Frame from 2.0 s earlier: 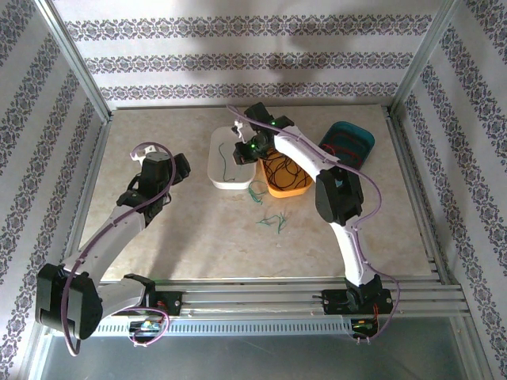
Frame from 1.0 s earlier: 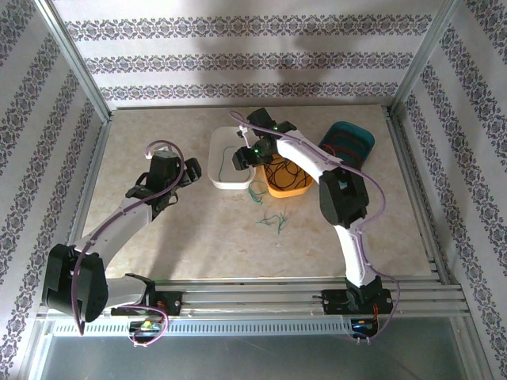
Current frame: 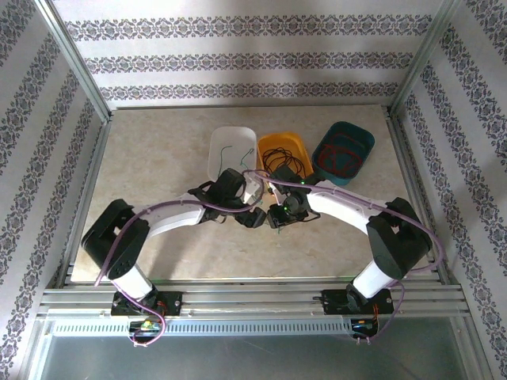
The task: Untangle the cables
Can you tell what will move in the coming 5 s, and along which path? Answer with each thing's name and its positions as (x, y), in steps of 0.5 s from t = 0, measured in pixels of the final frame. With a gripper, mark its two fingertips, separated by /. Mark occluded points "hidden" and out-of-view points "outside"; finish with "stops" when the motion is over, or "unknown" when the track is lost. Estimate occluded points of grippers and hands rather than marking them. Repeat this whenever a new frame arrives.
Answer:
kinked green cable: (274, 222) (274, 221) (275, 217) (271, 206) (240, 192) (240, 141) (243, 159) stops
robot's left gripper: (247, 204)/(263, 217) (256, 214)/(265, 223) (271, 217)/(271, 217) (263, 208)/(263, 208) (247, 189)/(247, 189) (229, 155)/(229, 155) (227, 154)/(244, 153) (235, 194)/(254, 197) (239, 193)/(254, 196) (250, 197)/(250, 197) (253, 199)/(253, 199)
robot's right gripper: (273, 223)/(285, 220) (280, 228)/(281, 228) (285, 213)/(286, 213) (312, 186)/(313, 186) (310, 178)/(311, 178) (299, 184)/(300, 184) (287, 194)/(291, 195) (287, 192)/(292, 194) (289, 191)/(294, 193) (289, 192)/(294, 193) (267, 198)/(276, 199)

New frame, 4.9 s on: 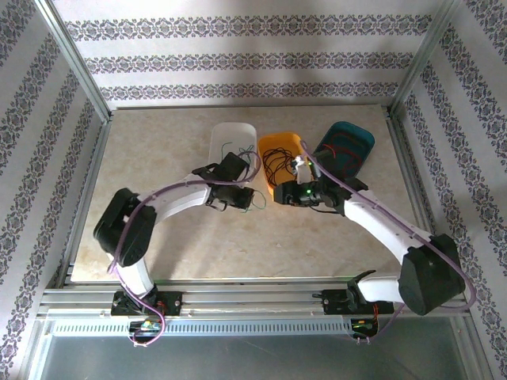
looped green cable: (253, 201) (259, 196) (263, 190) (272, 182) (275, 177) (268, 182) (257, 179) (243, 164) (233, 164) stops
robot's left gripper: (247, 202)/(247, 202) (256, 198)/(256, 198) (254, 183)/(254, 183) (250, 181)/(255, 182) (259, 185)/(266, 187) (264, 178)/(266, 179) (258, 164)/(261, 166) (192, 161)/(213, 157) (169, 169)/(197, 163) (136, 183)/(165, 176) (140, 184)/(167, 180)
robot's right gripper: (273, 197)/(281, 198) (266, 193)/(271, 194) (276, 188)/(276, 188) (301, 177)/(301, 177) (284, 175)/(284, 175) (279, 178)/(279, 178) (275, 184)/(275, 184) (254, 157)/(254, 157) (253, 148)/(264, 149) (319, 174)/(350, 174) (336, 179)/(364, 182)

